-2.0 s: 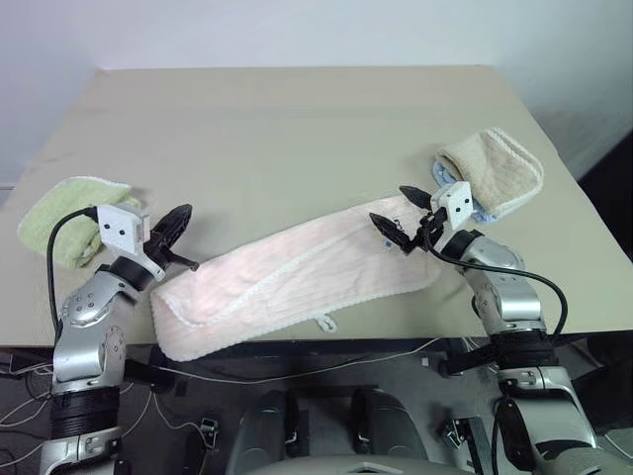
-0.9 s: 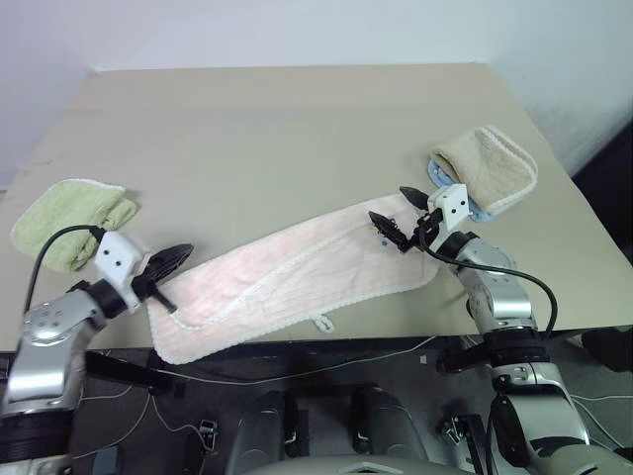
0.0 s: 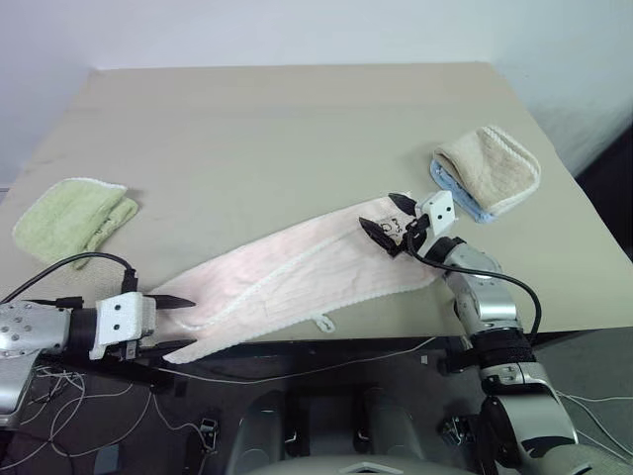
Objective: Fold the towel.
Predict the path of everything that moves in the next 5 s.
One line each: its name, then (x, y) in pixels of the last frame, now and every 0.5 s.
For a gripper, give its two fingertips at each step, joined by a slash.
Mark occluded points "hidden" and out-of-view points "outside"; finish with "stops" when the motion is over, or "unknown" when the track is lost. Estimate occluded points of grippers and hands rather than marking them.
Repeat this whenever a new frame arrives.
pink towel: (295, 276) (295, 276) (296, 275) (296, 275) (296, 275) (292, 273) (289, 273) (289, 273) (277, 239) (265, 139) (276, 227)
left gripper: (196, 304)/(197, 340) (201, 310)/(200, 332) (192, 308)/(195, 315) (199, 293)/(205, 320) (203, 303)/(208, 309) (196, 273)/(201, 277) (192, 269)/(197, 272) (192, 269)/(197, 272) (160, 205)/(166, 208) (95, 91)/(101, 92) (137, 243)/(143, 247)
right gripper: (388, 194)/(359, 218) (390, 194)/(360, 218) (393, 193)/(363, 218) (396, 190)/(365, 216) (396, 189)/(365, 215) (413, 179)/(393, 216) (408, 171)/(395, 211) (392, 194)/(391, 207) (401, 167)/(402, 174) (435, 81)/(433, 89) (433, 209)/(431, 216)

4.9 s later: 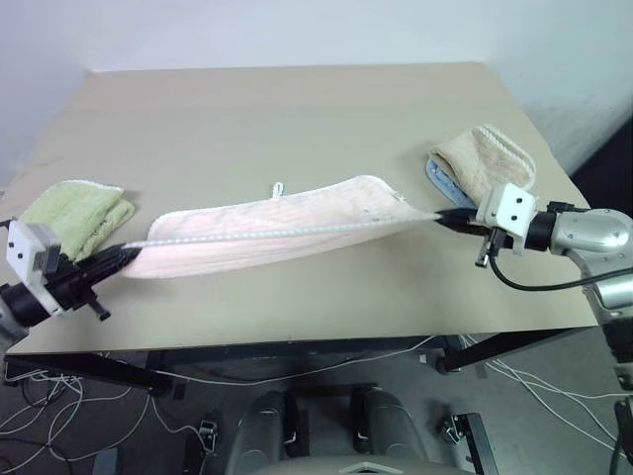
pink towel: (277, 227) (274, 231) (272, 235) (274, 236) (275, 236) (277, 236) (276, 236) (276, 236) (294, 230) (316, 220) (287, 233)
left gripper: (136, 244)/(141, 248) (143, 238)/(148, 241) (150, 232)/(155, 234) (166, 235)/(173, 242) (193, 235)/(206, 254) (221, 235)/(240, 267) (243, 239)/(266, 276) (247, 244)/(271, 280) stops
right gripper: (436, 212)/(434, 219) (418, 200)/(416, 206) (401, 188)/(399, 194) (393, 185)/(392, 192) (399, 199)/(401, 206) (404, 212)/(409, 221) (396, 200)/(407, 227) (394, 200)/(401, 216) (416, 198)/(420, 207) (413, 164)/(416, 171) (320, 221)/(315, 227)

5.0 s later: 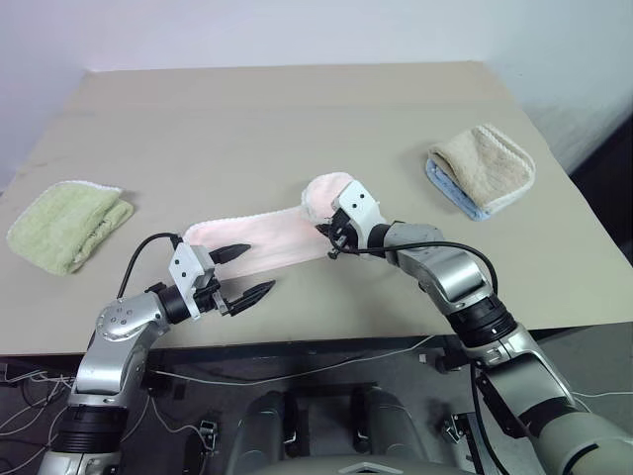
pink towel: (287, 233) (286, 232) (285, 232) (284, 232) (284, 233) (288, 231) (276, 225) (239, 212) (296, 221) (294, 225) (293, 228)
left gripper: (251, 245)/(275, 281) (250, 257)/(276, 291) (239, 265)/(268, 280) (214, 282)/(242, 272) (196, 271)/(211, 253) (190, 262)/(193, 253) (173, 237)/(176, 231) (157, 174)/(161, 169) (347, 216)/(353, 216) (324, 216)/(348, 230) (268, 194)/(295, 203)
right gripper: (320, 221)/(315, 227) (325, 210)/(307, 238) (336, 187)/(329, 197) (334, 185)/(330, 190) (335, 176)/(332, 179) (340, 170)/(336, 173) (347, 168)/(344, 171) (357, 162)/(353, 166) (370, 163)/(366, 166) (371, 165)/(367, 168) (347, 173)/(343, 176)

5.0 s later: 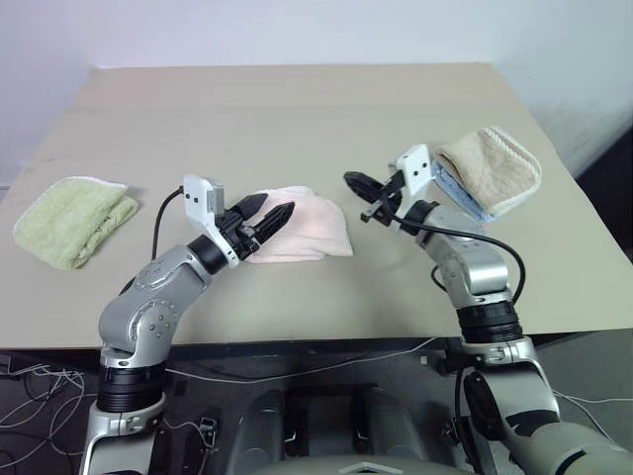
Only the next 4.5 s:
pink towel: (293, 228) (293, 228) (293, 229) (295, 229) (300, 228) (312, 226) (221, 169) (51, 202) (51, 216) (47, 218)
left gripper: (268, 194)/(295, 203) (271, 226)/(281, 226) (233, 221)/(237, 214) (230, 219)/(237, 211) (263, 232)/(272, 223) (285, 237)/(290, 233) (199, 164)/(203, 159) (29, 210)/(31, 204) (33, 243)/(34, 230) (173, 246)/(199, 232)
right gripper: (347, 173)/(343, 176) (315, 213)/(311, 216) (323, 209)/(319, 212) (337, 194)/(333, 197) (338, 193)/(334, 196) (340, 192)/(336, 195) (341, 189)/(337, 193) (335, 197)/(331, 200) (329, 203)/(325, 206) (322, 202)/(318, 205)

